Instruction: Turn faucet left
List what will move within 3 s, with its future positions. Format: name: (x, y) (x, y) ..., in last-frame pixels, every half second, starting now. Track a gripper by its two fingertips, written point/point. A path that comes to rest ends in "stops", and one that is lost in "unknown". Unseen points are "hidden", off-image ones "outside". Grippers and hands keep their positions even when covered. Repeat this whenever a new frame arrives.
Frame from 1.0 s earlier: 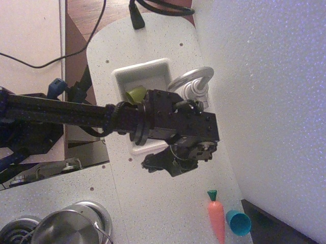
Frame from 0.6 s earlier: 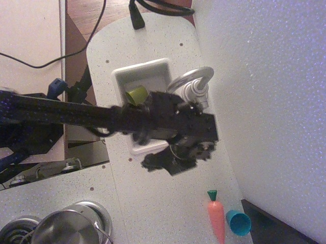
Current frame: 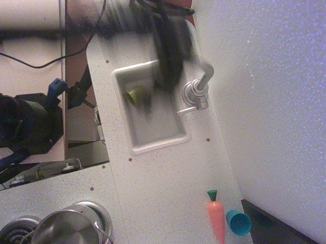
silver faucet: (194, 82) (195, 77) (196, 76) (199, 73) stops
black robot gripper: (149, 109)/(172, 93) (142, 75)/(165, 63) (151, 87)/(175, 76) (165, 62)/(188, 46) (146, 66)/(169, 51) (109, 111)/(137, 102) (110, 111)/(138, 101)

